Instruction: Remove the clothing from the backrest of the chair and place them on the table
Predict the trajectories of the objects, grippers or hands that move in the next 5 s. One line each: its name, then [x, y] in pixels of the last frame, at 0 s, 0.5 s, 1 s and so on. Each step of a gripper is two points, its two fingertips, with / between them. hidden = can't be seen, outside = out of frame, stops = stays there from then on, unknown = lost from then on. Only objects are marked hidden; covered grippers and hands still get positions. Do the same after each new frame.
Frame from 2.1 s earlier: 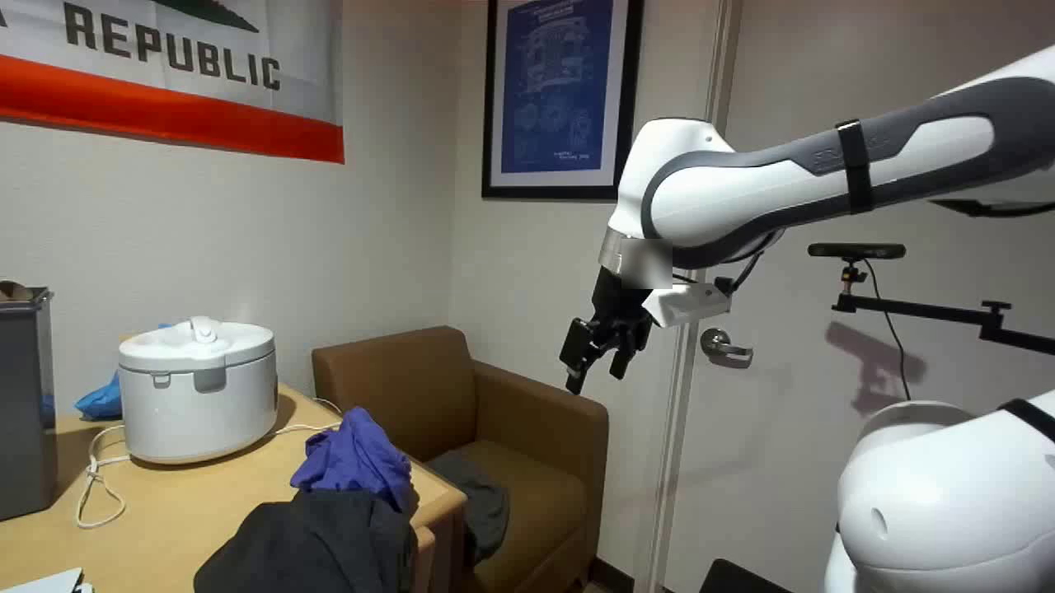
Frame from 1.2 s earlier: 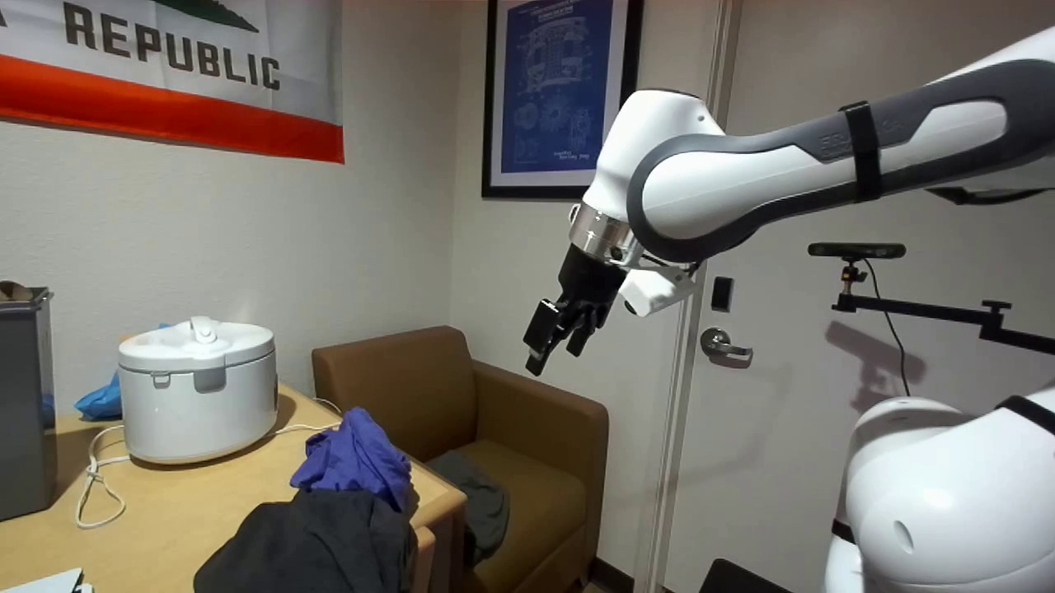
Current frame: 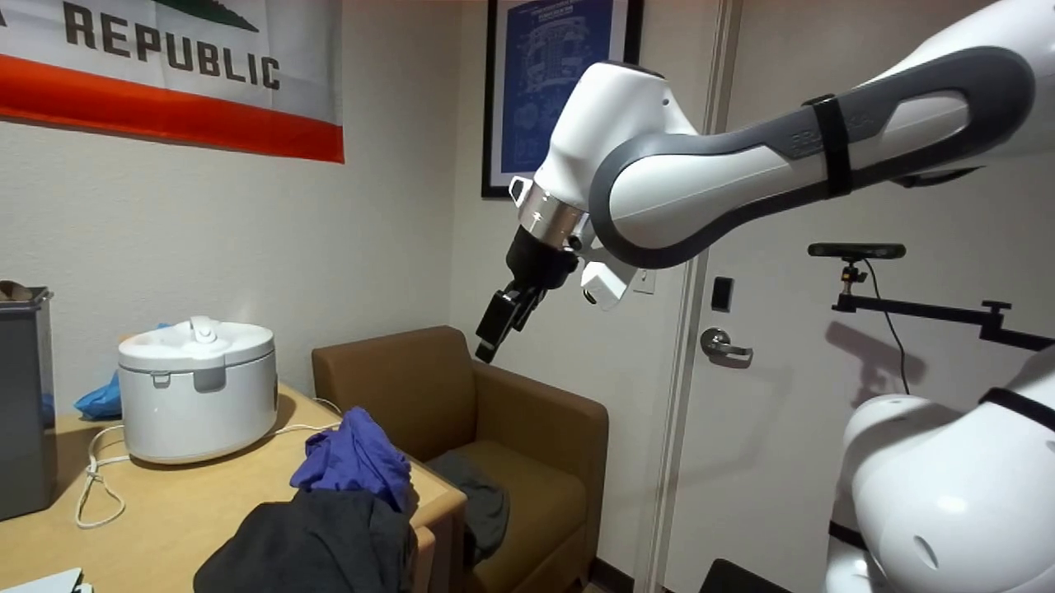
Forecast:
gripper: [511, 327]/[483, 357] [432, 317]/[409, 355] [382, 318]/[362, 359] [369, 320]/[346, 360] [310, 347]/[288, 395] [306, 381]/[287, 431] [294, 404]/[279, 456] [287, 413]/[270, 466] [287, 444]/[270, 500] [300, 474]/[284, 529] [316, 509]/[304, 558]

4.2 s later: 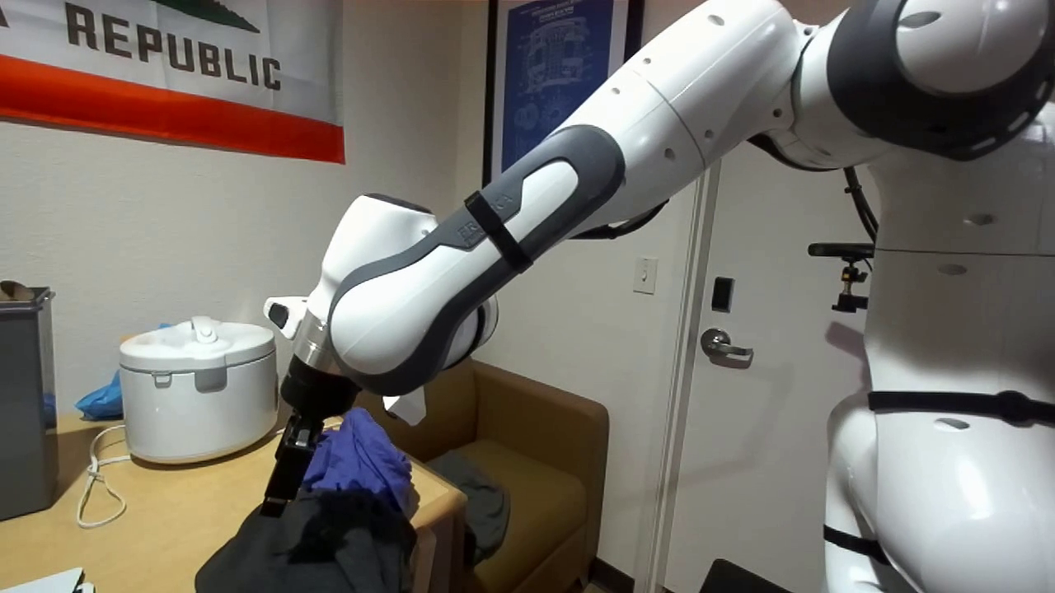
dark gray garment: [310, 550] [310, 550] [310, 550] [310, 544] [308, 527] [307, 510] [305, 483] [303, 453] [303, 423] [303, 400] [306, 401]
gripper: [290, 453]/[273, 508] [309, 492]/[295, 547] [316, 520]/[307, 558] [314, 537]/[312, 544] [299, 494]/[298, 497] [297, 403]/[296, 405] [298, 353]/[297, 355] [316, 261]/[314, 263] [346, 173]/[345, 174] [341, 134]/[339, 135] [341, 140]/[339, 142]

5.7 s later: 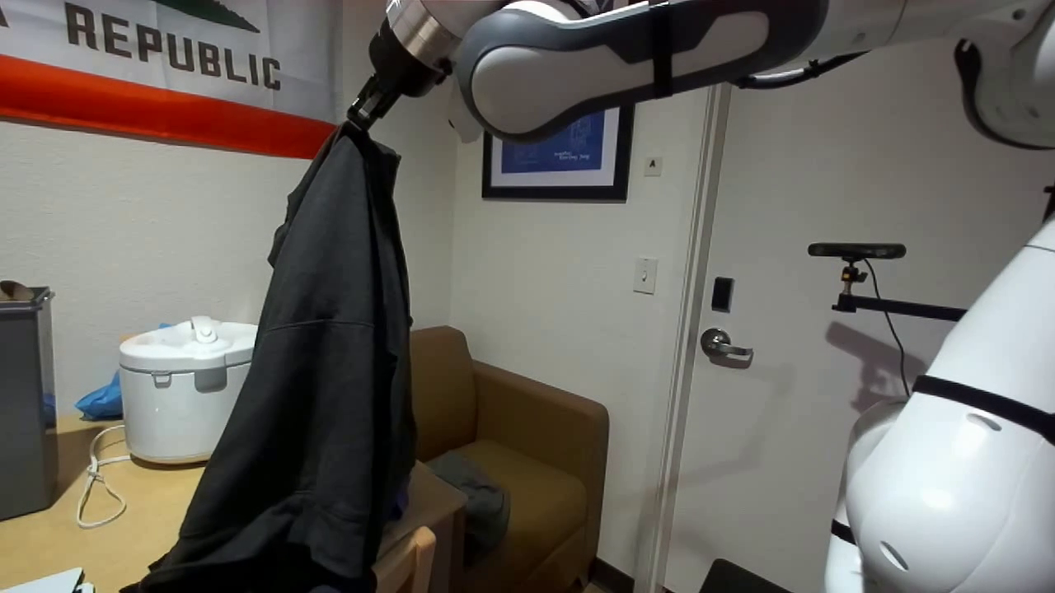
dark gray garment: [310, 390] [330, 356] [343, 310] [336, 307] [333, 311] [332, 277] [317, 316] [305, 373] [312, 390] [313, 415] [306, 434]
gripper: [352, 127]/[351, 128] [351, 94]/[350, 96] [351, 58]/[350, 60] [346, 53]/[345, 54] [344, 60]/[343, 62] [339, 24]/[338, 26] [307, 98]/[306, 99] [312, 152]/[311, 153] [319, 192]/[318, 193] [313, 240]/[312, 241] [306, 279]/[305, 280]

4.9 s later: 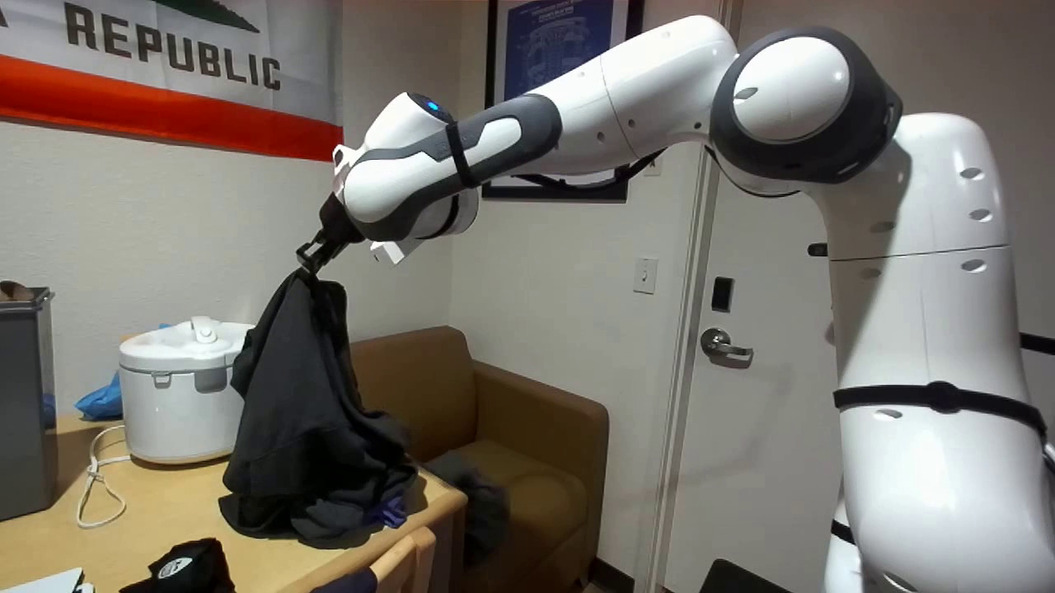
dark gray garment: [307, 432] [300, 451] [274, 488] stops
gripper: [307, 273]/[305, 274] [311, 293]/[303, 298] [335, 268]/[309, 283] [349, 203]/[320, 221] [364, 180]/[336, 197] [363, 183]/[336, 200] [339, 268]/[313, 291] [353, 388]/[333, 418] [366, 431]/[349, 463] [349, 461]/[339, 497] [322, 548]/[324, 589]

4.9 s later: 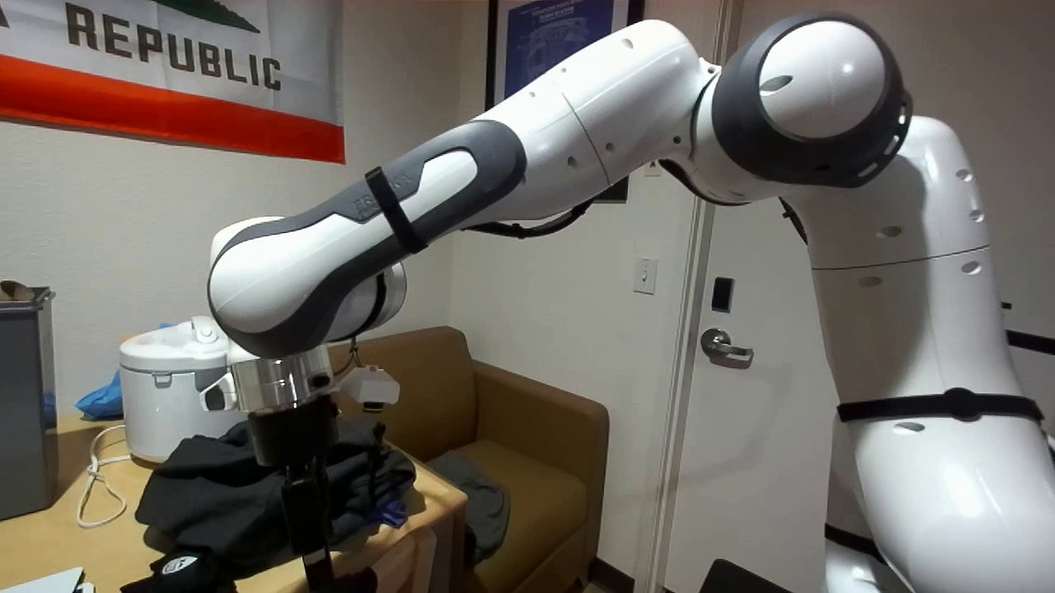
navy blue garment: [348, 585] [348, 585] [348, 585] [346, 585] [339, 574] [325, 547] [312, 521] [328, 469] [345, 426] [349, 413] [341, 398]
gripper: [322, 538]/[322, 579] outside outside outside outside [316, 517]/[317, 520] [321, 436]/[322, 439] [340, 342]/[340, 344] [363, 276]/[363, 279] [367, 259]/[368, 261] [363, 255]/[363, 258]

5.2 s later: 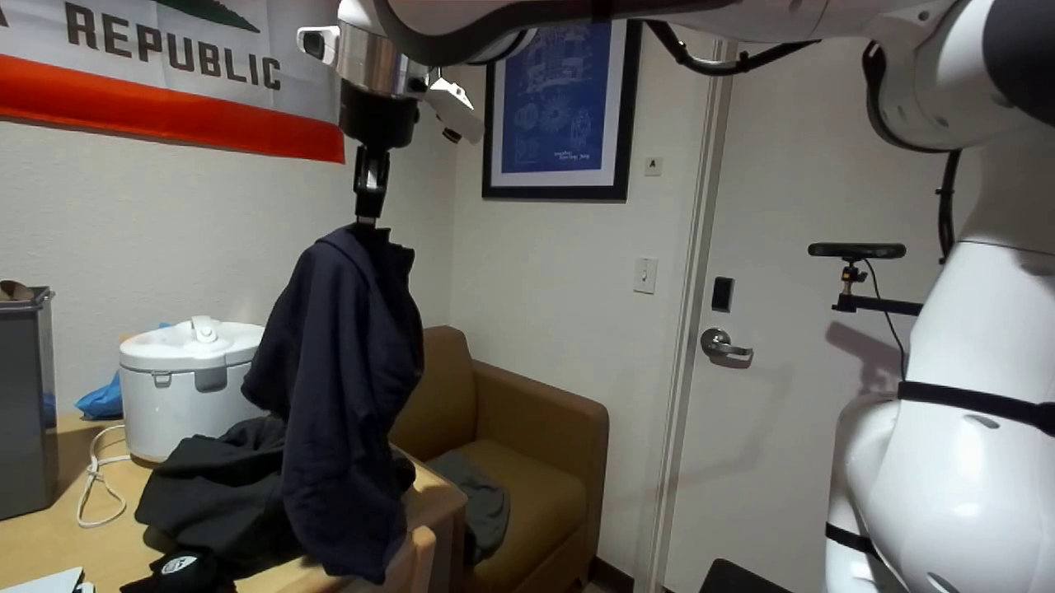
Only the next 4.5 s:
navy blue garment: [336, 389] [326, 340] [315, 291] [308, 256] [308, 275] [290, 294] [268, 319] [265, 349] [262, 373] [274, 398]
gripper: [362, 235]/[362, 237] [352, 187]/[352, 190] [336, 133]/[335, 136] [328, 126]/[327, 128] [327, 146]/[327, 149] [312, 169]/[311, 172] [290, 201]/[289, 204] [283, 236]/[282, 239] [287, 270]/[286, 273] [303, 303]/[302, 306]

